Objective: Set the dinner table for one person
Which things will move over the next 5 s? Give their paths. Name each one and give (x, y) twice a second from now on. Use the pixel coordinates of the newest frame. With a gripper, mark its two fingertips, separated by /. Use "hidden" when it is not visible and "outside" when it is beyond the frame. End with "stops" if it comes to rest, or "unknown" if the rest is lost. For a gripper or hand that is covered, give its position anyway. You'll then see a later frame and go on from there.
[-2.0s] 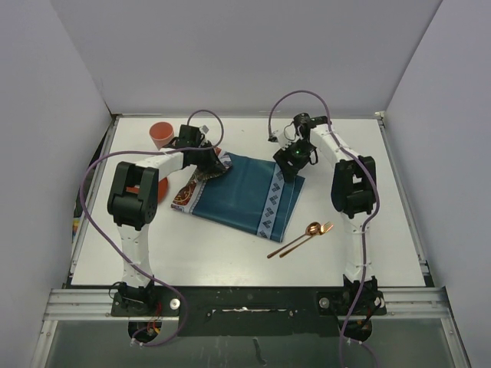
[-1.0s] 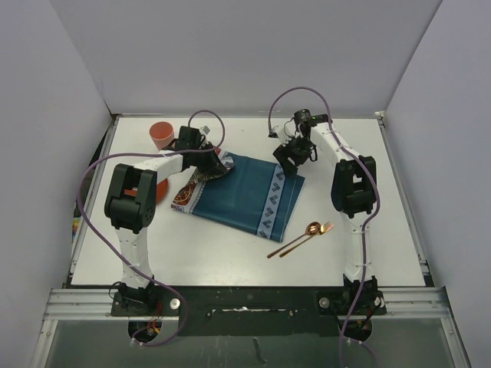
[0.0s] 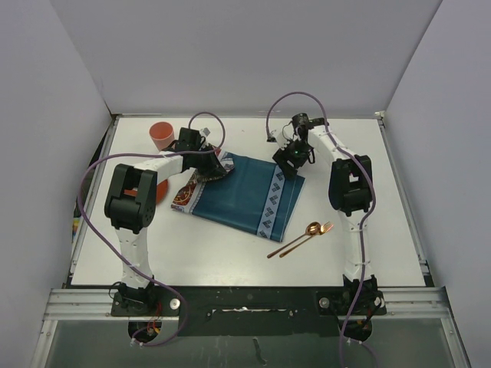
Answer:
robot's left gripper: (225, 172)/(226, 172) (225, 172)/(225, 172) (224, 172)/(225, 172) (218, 159)/(219, 159) (216, 163)/(217, 163) (216, 164)/(217, 164) (216, 164)/(217, 164) (216, 164)/(217, 164) (218, 163)/(219, 163) (220, 162)/(220, 162) (217, 169)/(218, 169)
robot's right gripper: (286, 179)/(294, 168) (286, 177)/(292, 167) (288, 174)/(292, 169) (293, 164)/(296, 160) (287, 182)/(292, 174) (285, 178)/(292, 168) (285, 178)/(292, 168) (285, 177)/(292, 167) (289, 172)/(289, 171) (290, 172)/(291, 171) (299, 181)/(300, 180)

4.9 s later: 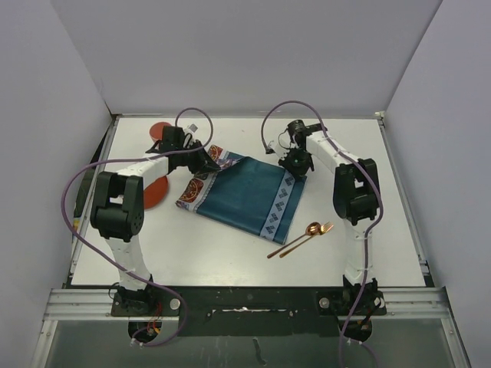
robot's left gripper: (219, 168)/(219, 168) (218, 156)/(219, 155) (219, 154)/(219, 153) (220, 155)/(220, 154) (216, 158)/(223, 152) (196, 162)/(215, 151) (215, 129)/(237, 128) (215, 178)/(233, 167) (220, 178)/(238, 168) (187, 154)/(209, 148) (204, 192)/(226, 184)
robot's right gripper: (298, 180)/(298, 179) (300, 180)/(301, 179) (299, 181)/(300, 180) (297, 182)/(303, 173) (297, 181)/(304, 171) (307, 174)/(315, 164) (292, 177)/(293, 176) (273, 227)/(273, 226) (277, 208)/(277, 207) (301, 187)/(301, 186) (286, 185)/(287, 184)

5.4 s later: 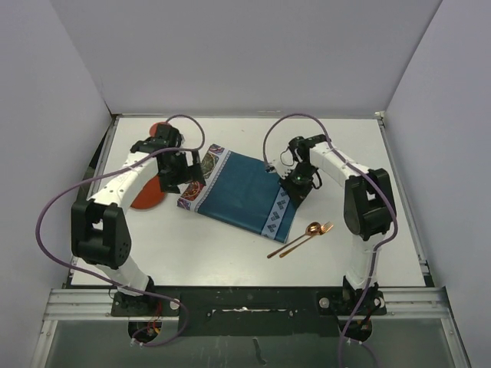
robot's left gripper: (180, 191)/(205, 184) (161, 184)/(184, 172) (168, 182)/(190, 171) (173, 182)/(195, 173) (177, 183)/(199, 175) (178, 182)/(200, 174) (175, 178)/(198, 171) (183, 184)/(204, 174) (190, 198)/(211, 187) (192, 209)/(214, 198) (197, 195)/(219, 186)
robot's right gripper: (294, 208)/(295, 207) (258, 243)/(258, 242) (259, 247)/(259, 246) (269, 240)/(269, 239) (276, 229)/(276, 228) (287, 228)/(287, 227) (292, 224)/(293, 223) (303, 209)/(303, 208) (308, 197)/(308, 196) (298, 184)/(299, 183) (292, 186)/(292, 185)

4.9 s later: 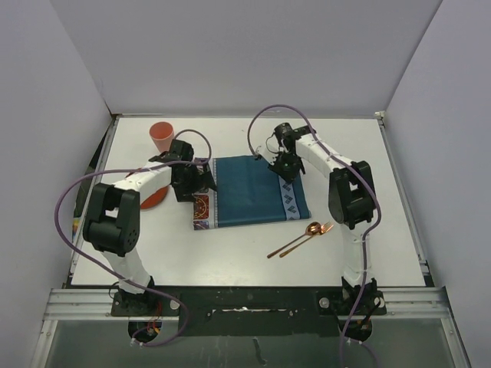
robot's left gripper: (195, 200)/(217, 190) (199, 189)/(221, 179) (190, 177)/(211, 167) (218, 146)/(237, 136) (237, 180)/(256, 170) (233, 187)/(252, 177) (231, 185)/(249, 175) (230, 185)/(249, 177) (228, 166)/(248, 160) (194, 174)/(216, 164) (178, 196)/(198, 181)
robot's right gripper: (289, 183)/(289, 182) (297, 189)/(297, 188) (293, 192)/(294, 191) (309, 195)/(309, 194) (308, 234)/(308, 233) (284, 227)/(284, 226) (288, 232)/(288, 231) (286, 238)/(286, 237) (288, 188)/(288, 187) (297, 181)/(298, 180) (293, 181)/(293, 181)

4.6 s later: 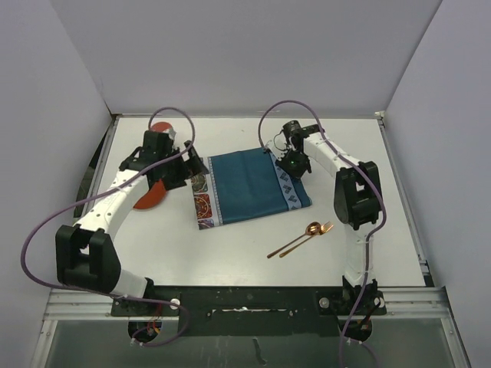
teal patterned placemat: (247, 186) (247, 186) (247, 186) (248, 183) (249, 180) (248, 179) (251, 183) (263, 185) stops
pink plastic cup: (163, 137) (163, 137) (163, 137) (165, 133) (166, 129) (168, 126) stops
robot's left gripper: (187, 183)/(209, 171) (179, 197)/(198, 181) (180, 185)/(192, 173) (186, 182)/(198, 171) (193, 172)/(205, 162) (202, 162)/(214, 152) (205, 163)/(217, 153) (208, 167)/(220, 158) (208, 171)/(221, 162) (194, 177)/(209, 166) (173, 160)/(195, 148)
robot's right gripper: (295, 182)/(295, 181) (293, 182)/(294, 181) (295, 188)/(296, 187) (295, 188)/(296, 187) (295, 188)/(296, 187) (293, 192)/(294, 191) (289, 204)/(289, 203) (309, 199)/(310, 198) (308, 200)/(309, 199) (309, 189)/(309, 189) (325, 178)/(326, 177)

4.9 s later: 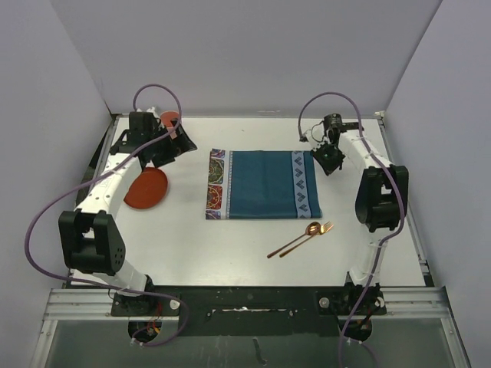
robot's left gripper: (174, 159)/(196, 147) (172, 175)/(194, 164) (172, 175)/(194, 164) (172, 182)/(194, 170) (172, 185)/(193, 173) (173, 185)/(194, 173) (167, 182)/(190, 171) (131, 131)/(162, 127) (134, 122)/(142, 121) (148, 137)/(154, 134) (151, 120)/(158, 116)
robot's right gripper: (327, 175)/(328, 174) (320, 179)/(321, 178) (316, 183)/(317, 182) (314, 184)/(314, 183) (314, 184)/(314, 183) (307, 185)/(307, 185) (307, 183)/(308, 182) (259, 128)/(271, 101) (243, 113)/(261, 95) (286, 155)/(303, 139) (299, 157)/(316, 140)

